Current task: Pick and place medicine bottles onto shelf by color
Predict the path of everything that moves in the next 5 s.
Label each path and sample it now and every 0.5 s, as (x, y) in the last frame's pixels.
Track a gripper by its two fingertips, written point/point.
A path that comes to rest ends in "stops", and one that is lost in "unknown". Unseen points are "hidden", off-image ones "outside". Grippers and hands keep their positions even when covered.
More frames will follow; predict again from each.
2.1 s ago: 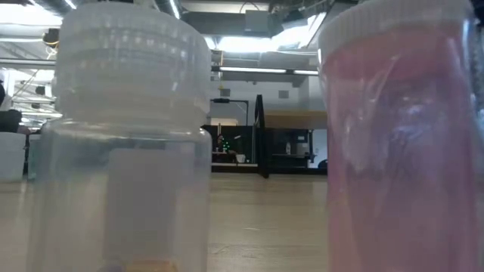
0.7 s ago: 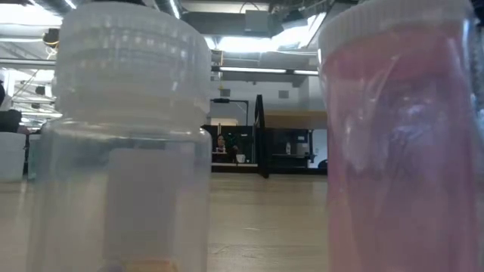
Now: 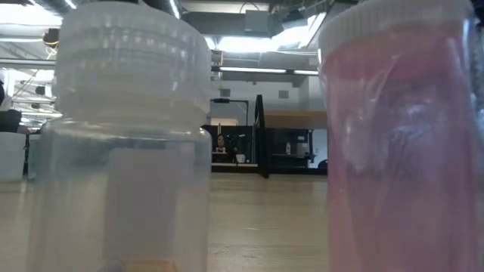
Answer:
left gripper: outside outside outside outside outside (136, 102)/(185, 102) (136, 120)/(185, 120) (136, 128)/(185, 128) (139, 138)/(185, 138) (144, 148)/(185, 148) (150, 155)/(183, 155)

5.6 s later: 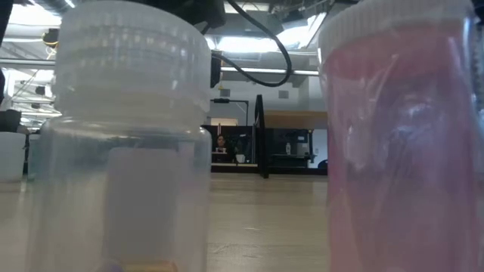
small pink medicine bottle: hidden hidden hidden hidden (212, 44) (227, 27) (244, 21) (259, 29) (271, 35) (272, 34) (276, 29)
left gripper: (157, 155)/(175, 155) (159, 153)/(177, 153) (163, 130)/(181, 129) (166, 106)/(185, 104) (192, 62)/(210, 54) (219, 30)/(233, 20) (237, 25)/(249, 14) (252, 32)/(264, 21) (264, 38)/(275, 27) (264, 38)/(276, 27) (268, 32)/(280, 20)

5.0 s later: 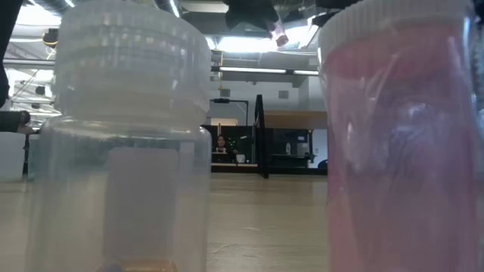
left gripper: (268, 32)/(280, 20) (271, 25)/(283, 12) (271, 23)/(283, 11) (269, 24)/(282, 12) (268, 24)/(281, 13) (267, 24)/(280, 13) (267, 24)/(280, 13) (267, 24)/(280, 14) (268, 24)/(280, 14) (265, 22)/(282, 11) (263, 20)/(284, 8)
right gripper: (314, 3)/(312, 21) (291, 11)/(291, 30) (280, 15)/(284, 35) (272, 16)/(282, 37) (268, 19)/(283, 37) stops

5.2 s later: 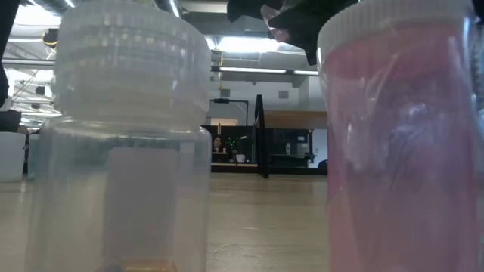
small pink medicine bottle: (275, 24) (275, 23) (297, 13) hidden hidden hidden hidden hidden hidden hidden hidden
right gripper: (268, 23)/(284, 38) (268, 24)/(284, 39) (290, 16)/(306, 29) outside outside outside outside outside outside outside outside

